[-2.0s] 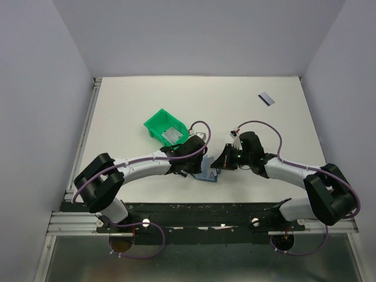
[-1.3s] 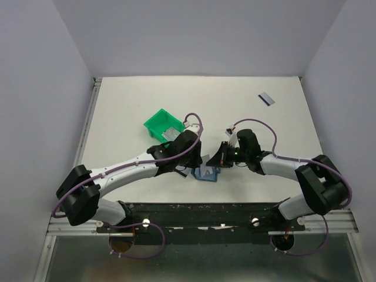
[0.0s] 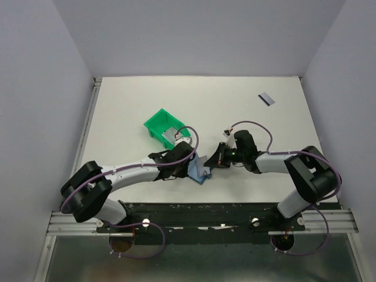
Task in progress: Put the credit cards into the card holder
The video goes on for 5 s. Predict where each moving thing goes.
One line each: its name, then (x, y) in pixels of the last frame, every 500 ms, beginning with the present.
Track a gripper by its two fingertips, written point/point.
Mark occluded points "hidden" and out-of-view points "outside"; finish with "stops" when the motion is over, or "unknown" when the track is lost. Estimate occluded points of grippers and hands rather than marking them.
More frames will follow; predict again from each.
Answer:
blue card holder: (199, 171) (197, 169) (197, 168) (198, 169) (198, 169) (198, 169) (202, 170) (206, 170) (210, 173) (212, 174) (213, 174)
silver printed card: (204, 166) (204, 168) (206, 169) (205, 167) (202, 165) (200, 163) (204, 164) (210, 165) (215, 169) stops
robot's left gripper: (187, 172)/(187, 172) (190, 158)/(190, 158) (186, 149)/(192, 151) (188, 152)/(195, 155) (192, 153)/(199, 156) (189, 156)/(195, 159) (190, 159)/(190, 159) (195, 166)/(195, 166) (199, 169)/(199, 169) (202, 171)/(202, 171) (202, 171)/(202, 171)
robot's right gripper: (205, 165)/(205, 165) (205, 167)/(205, 167) (205, 167)/(205, 167) (203, 165)/(203, 165) (201, 161)/(201, 161) (200, 161)/(200, 161) (201, 163)/(201, 163) (211, 163)/(211, 163) (216, 169)/(216, 169) stops

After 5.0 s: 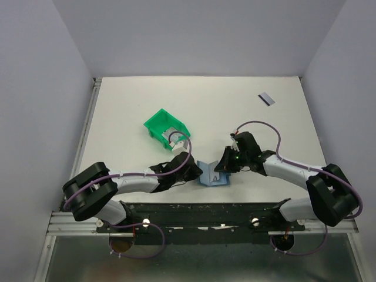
silver printed card: (214, 171) (214, 171) (214, 174) (213, 175) (213, 175) (211, 175) (209, 175) stops
robot's left gripper: (202, 171)/(202, 171) (202, 171)/(202, 171) (199, 174)/(199, 174) (200, 174)/(200, 174) (200, 174)/(200, 174) (200, 175)/(200, 175) (199, 175)/(199, 175) (199, 175)/(199, 175) (198, 175)/(201, 174) (190, 174)/(196, 173) (194, 175)/(194, 175)
robot's right gripper: (215, 169)/(216, 170) (215, 170)/(215, 170) (215, 173)/(215, 173) (213, 172)/(213, 172) (213, 174)/(213, 174) (212, 174)/(212, 174) (209, 173)/(209, 173) stops

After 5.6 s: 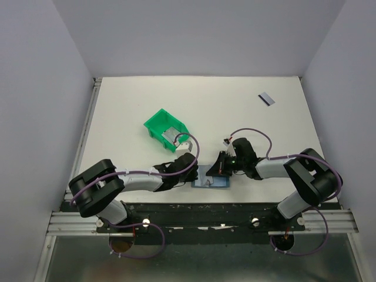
robot's right gripper: (207, 174)/(207, 174) (205, 174)/(205, 174) (207, 172)/(215, 174) (214, 174)/(221, 175) (217, 175)/(219, 175) (216, 174)/(217, 175) (216, 174)/(217, 174) (214, 175)/(215, 175) (212, 175)/(212, 175) (214, 167)/(219, 168) (219, 160)/(226, 161)

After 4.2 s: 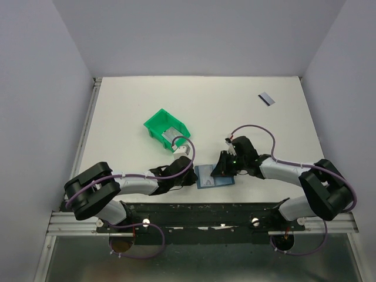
robot's left gripper: (198, 178)/(198, 178) (196, 178)/(196, 178) (192, 168)/(196, 168) (188, 141)/(194, 141) (197, 115)/(203, 115) (195, 114)/(202, 114) (190, 117)/(196, 116) (188, 120)/(194, 120) (187, 123)/(193, 122) (186, 123)/(192, 122) (184, 123)/(190, 122)
robot's right gripper: (211, 174)/(213, 175) (217, 165)/(222, 166) (220, 156)/(228, 157) (240, 108)/(248, 113) (260, 88)/(266, 94) (265, 88)/(270, 94) (273, 88)/(278, 96) (269, 87)/(274, 95) (265, 83)/(271, 95) (265, 84)/(271, 97) (262, 87)/(267, 100)

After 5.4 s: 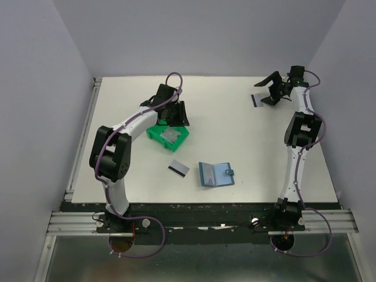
grey card with black stripe: (257, 100) (257, 100) (257, 100) (257, 100) (257, 100) (257, 100) (257, 100) (257, 100) (250, 99) (244, 98) (244, 98)
robot's right gripper: (254, 87)/(260, 100) (241, 91)/(248, 103) (268, 76)/(273, 89) (262, 87)/(267, 100) (256, 91)/(260, 99) (255, 89)/(260, 101) (261, 87)/(267, 100) (257, 87)/(262, 100) (247, 88)/(253, 101) (239, 90)/(246, 102) (254, 77)/(257, 90)

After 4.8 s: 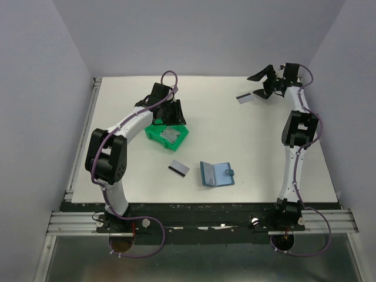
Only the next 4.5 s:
grey card with black stripe: (244, 98) (244, 98) (242, 99) (234, 97) stops
robot's left gripper: (180, 123)/(185, 122) (180, 122)/(186, 121) (180, 122)/(186, 121) (181, 122)/(186, 121) (181, 122)/(186, 121) (181, 121)/(186, 120) (181, 118)/(186, 117) (199, 92)/(204, 92) (216, 91)/(224, 91) (190, 81)/(201, 81)
robot's right gripper: (248, 80)/(253, 93) (252, 82)/(256, 96) (246, 84)/(250, 98) (235, 89)/(240, 102) (229, 91)/(235, 103) (239, 81)/(242, 94) (234, 85)/(237, 99) (232, 91)/(235, 104) (240, 90)/(245, 101) (247, 94)/(261, 102)

